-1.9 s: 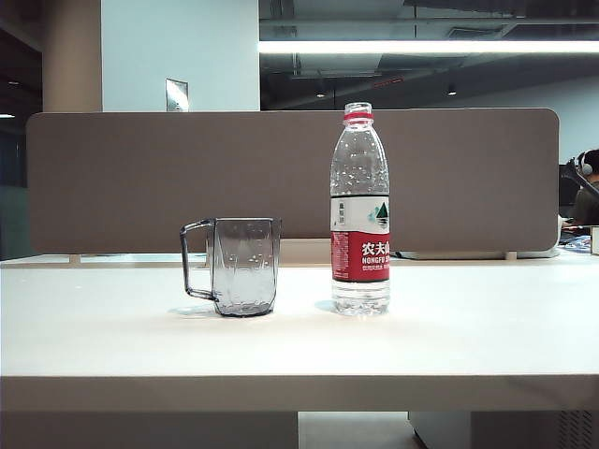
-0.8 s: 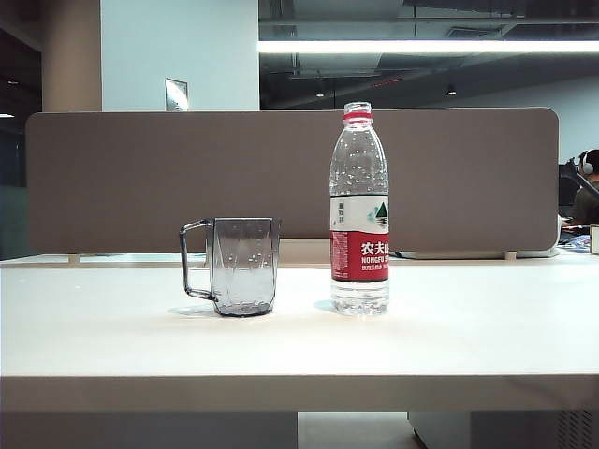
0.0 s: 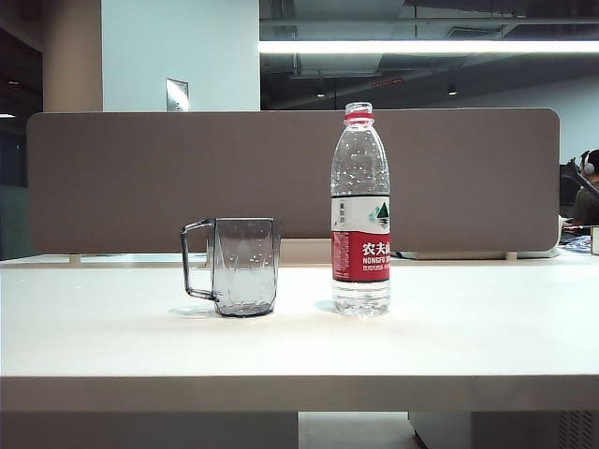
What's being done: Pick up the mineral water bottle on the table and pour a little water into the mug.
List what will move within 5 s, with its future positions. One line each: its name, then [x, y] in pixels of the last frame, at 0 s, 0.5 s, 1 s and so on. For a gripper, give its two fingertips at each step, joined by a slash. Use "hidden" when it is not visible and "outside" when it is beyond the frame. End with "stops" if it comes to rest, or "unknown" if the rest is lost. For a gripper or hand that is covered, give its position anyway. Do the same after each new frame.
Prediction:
robot's right gripper: outside outside [481, 131]/[497, 136] [476, 232]/[494, 240] [482, 243]/[516, 248] [410, 242]/[473, 247] [366, 233]/[423, 238] [335, 240]/[389, 245] [317, 250]/[368, 254] [320, 254]/[361, 256] [328, 254]/[357, 256]

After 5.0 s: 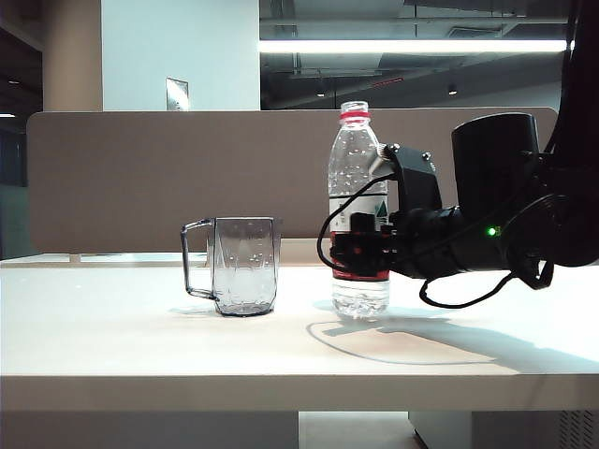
clear water bottle with red label: [358, 211] [356, 209] [356, 199] [361, 213] [361, 217] [356, 204] [353, 189] [347, 187] [341, 186] [343, 205] [343, 211]
robot's right gripper: [328, 254]/[357, 256] [330, 254]/[356, 253] [340, 246]/[362, 235] [379, 260]/[387, 235] [374, 229]/[379, 203] [379, 228]/[377, 200] [376, 210]/[374, 182] [345, 224]/[362, 205] [320, 230]/[347, 228] [316, 251]/[347, 253] [305, 261]/[360, 264]

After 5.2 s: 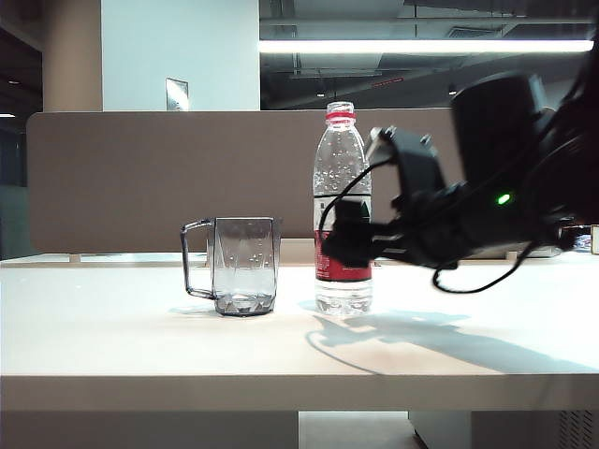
robot's right gripper: [318, 250]/[373, 253] [473, 205]/[474, 205] [507, 253]/[508, 253] [580, 292]/[581, 292] outside outside outside outside stops

